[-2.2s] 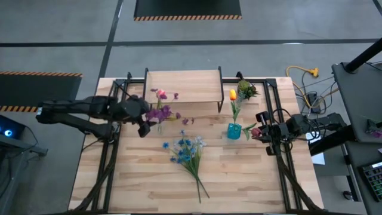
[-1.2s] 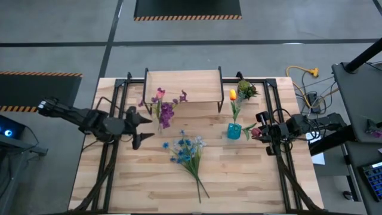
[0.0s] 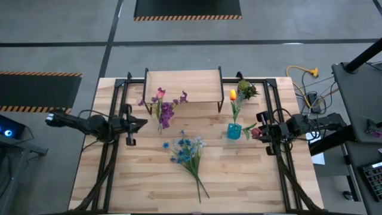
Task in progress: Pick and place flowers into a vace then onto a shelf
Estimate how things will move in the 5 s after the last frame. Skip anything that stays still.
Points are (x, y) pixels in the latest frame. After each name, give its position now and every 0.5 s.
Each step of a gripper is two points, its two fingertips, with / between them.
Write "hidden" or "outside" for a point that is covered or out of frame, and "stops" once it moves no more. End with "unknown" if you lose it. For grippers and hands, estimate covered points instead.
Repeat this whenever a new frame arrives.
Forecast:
robot's right gripper: (253, 137)/(253, 137) (252, 136)/(252, 134) (262, 147)/(256, 138) (259, 140)/(254, 132) (253, 139)/(251, 132) (253, 148)/(252, 142) (255, 161)/(252, 155) (249, 173)/(249, 166) (221, 194)/(224, 185) (200, 204)/(203, 195) (194, 188)/(198, 180)

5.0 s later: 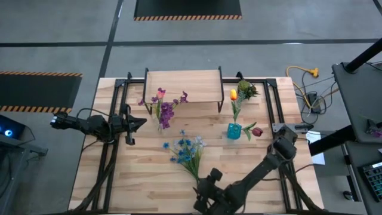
blue flower bunch: (187, 160) (187, 160) (187, 160) (187, 161) (185, 163) (184, 165) (184, 161) (184, 158) (184, 166) (184, 177) (183, 183)
white flower bunch: (193, 161) (193, 161) (193, 161) (193, 161) (189, 162) (186, 162) (183, 161) stops
robot's right gripper: (194, 188)/(198, 180) (197, 184)/(201, 178) (199, 182)/(203, 175) (198, 178)/(201, 173) (197, 175)/(200, 171) (196, 174)/(197, 174) (197, 170)/(197, 170) (200, 169)/(200, 169) (208, 164)/(208, 164) (210, 180)/(210, 180) (208, 188)/(208, 188)

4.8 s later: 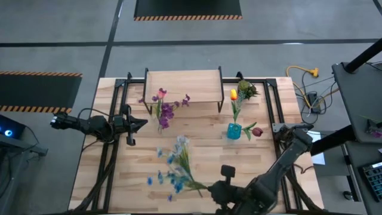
blue flower bunch: (184, 183) (185, 177) (192, 158) (204, 135) (212, 116) (211, 107) (211, 107) (215, 105) (217, 103) (220, 101) (222, 101)
dark red tulip: (249, 131) (249, 131) (249, 131) (251, 130) (254, 125) (255, 122) (256, 123) (261, 124) (262, 125) stops
robot's right gripper: (209, 188)/(209, 188) (207, 185)/(207, 185) (208, 160)/(208, 160) (218, 143)/(218, 143) (223, 128)/(223, 128) (223, 119)/(224, 119) (222, 119)/(223, 119) (226, 118)/(227, 118) stops

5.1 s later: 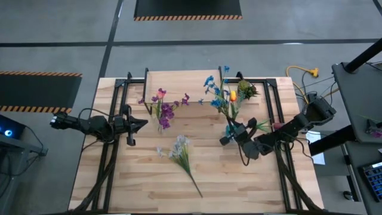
blue flower bunch: (222, 101) (221, 103) (220, 111) (219, 118) (218, 125) (209, 124) (202, 119) (202, 114) stops
blue glass vase: (233, 132) (232, 132) (230, 133) (229, 133) (227, 134) (225, 134) stops
yellow-orange tulip: (233, 110) (233, 110) (240, 113) (247, 116) (253, 119) (243, 116) (236, 113) stops
dark red tulip: (264, 127) (266, 129) (265, 127) (264, 125) (263, 123) (256, 121) (249, 120) stops
robot's right gripper: (227, 117)/(227, 117) (228, 120)/(228, 120) (226, 121)/(227, 121) (223, 123)/(228, 120) (218, 126)/(222, 122) (216, 127)/(220, 123) (214, 128)/(219, 122) (211, 131)/(216, 124) (209, 129)/(214, 122) (204, 127)/(212, 116) (206, 124)/(212, 115)

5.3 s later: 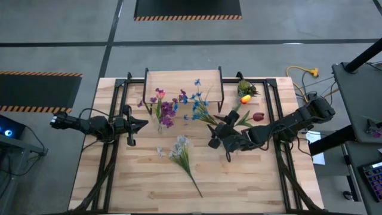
blue flower bunch: (202, 111) (203, 111) (204, 111) (206, 110) (211, 107) (212, 108) (213, 109) (211, 116) (210, 120) (212, 121) (212, 122)
dark red tulip: (247, 121) (247, 121) (247, 121) (247, 121) (247, 120) (247, 120) (245, 120) (242, 120) (240, 122) stops
robot's right gripper: (208, 124)/(213, 116) (209, 122)/(212, 118) (209, 120)/(209, 120) (214, 121)/(214, 121) (218, 116)/(218, 116) (220, 114)/(220, 114) (222, 116)/(222, 116) (220, 122)/(220, 122) (219, 125)/(219, 125) (219, 127)/(219, 127) (217, 129)/(219, 127)

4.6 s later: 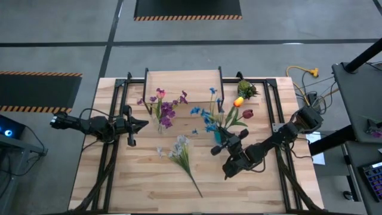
robot's left gripper: (148, 123)/(148, 123) (148, 123)/(148, 123) (148, 123)/(148, 123) (148, 123)/(148, 123) (148, 123)/(148, 123) (148, 123)/(148, 123) (148, 122)/(148, 122) (147, 121)/(147, 121) (147, 119)/(147, 119) (147, 119)/(147, 119) (143, 114)/(143, 123)
robot's right gripper: (219, 127)/(219, 127) (216, 129)/(220, 127) (216, 134)/(224, 128) (220, 147)/(227, 139) (216, 169)/(219, 158) (218, 192)/(217, 184) (228, 173)/(226, 169) (237, 152)/(235, 148) (240, 140)/(240, 137) stops

